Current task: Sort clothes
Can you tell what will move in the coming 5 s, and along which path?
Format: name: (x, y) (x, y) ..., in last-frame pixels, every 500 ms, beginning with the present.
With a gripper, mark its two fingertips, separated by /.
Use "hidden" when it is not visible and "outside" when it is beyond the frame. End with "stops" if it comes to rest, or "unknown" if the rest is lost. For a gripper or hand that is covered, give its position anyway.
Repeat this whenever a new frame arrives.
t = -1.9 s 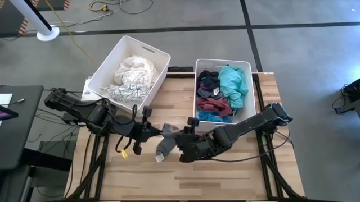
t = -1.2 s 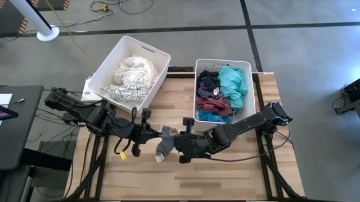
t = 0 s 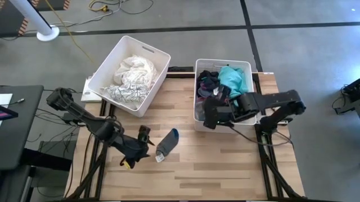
gray sock with blue trim: (201, 109) (211, 106) (213, 104) (212, 104) (209, 106) (205, 108) stops
gray sock with white tag: (167, 144) (167, 144) (168, 144) (172, 143) (171, 143) (168, 143) (165, 139) (164, 132) (163, 132) (162, 134) (162, 135)
robot's left gripper: (154, 145)/(149, 155) (158, 154)/(152, 163) (163, 148)/(158, 156) (163, 150)/(163, 151) (162, 152)/(162, 152) (162, 149)/(162, 149) (161, 136)/(161, 136) (159, 129)/(159, 129) (159, 129)/(159, 129) (160, 131)/(160, 132) (159, 134)/(159, 134)
robot's right gripper: (205, 103)/(205, 103) (215, 97)/(215, 97) (218, 95)/(218, 95) (219, 95)/(219, 94) (218, 103)/(219, 101) (214, 111)/(217, 103) (202, 131)/(203, 119) (185, 146)/(185, 134) (171, 145)/(173, 133) (166, 141)/(168, 129) (165, 137)/(166, 131)

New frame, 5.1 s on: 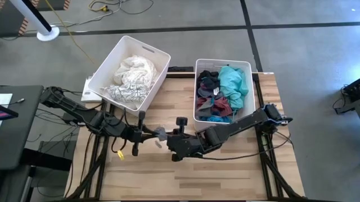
gray sock with white tag: (161, 135) (167, 134) (177, 129) (200, 114) (216, 106) (228, 107) (237, 116) stops
robot's left gripper: (159, 135)/(159, 135) (158, 135)/(158, 137) (157, 129)/(155, 140) (145, 120)/(144, 130) (140, 126)/(138, 136) (135, 129)/(133, 139) (133, 128)/(130, 138) (129, 125)/(127, 135) (131, 129)/(129, 139) (134, 132)/(131, 142) (134, 133)/(130, 144)
robot's right gripper: (165, 136)/(166, 133) (169, 134)/(169, 134) (180, 124)/(180, 124) (204, 110)/(204, 110) (222, 100)/(222, 100) (231, 99)/(231, 99) (239, 100)/(242, 95) (225, 119)/(225, 108) (225, 140)/(224, 130) (222, 145)/(220, 137) (220, 147)/(218, 139)

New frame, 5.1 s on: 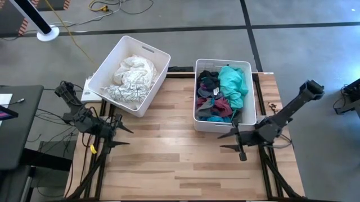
robot's left gripper: (134, 133)/(130, 144) (136, 136)/(133, 146) (137, 136)/(134, 146) (136, 136)/(133, 146) (138, 134)/(135, 144) (138, 133)/(136, 143) (141, 129)/(139, 139) (142, 125)/(142, 134) stops
robot's right gripper: (220, 147)/(218, 139) (220, 145)/(219, 137) (226, 146)/(224, 138) (241, 152)/(236, 144) (241, 161)/(236, 154) (234, 157)/(229, 151) (227, 149)/(224, 145) (223, 140)/(221, 136) (223, 142)/(221, 138) (226, 146)/(223, 143) (226, 147)/(223, 143)

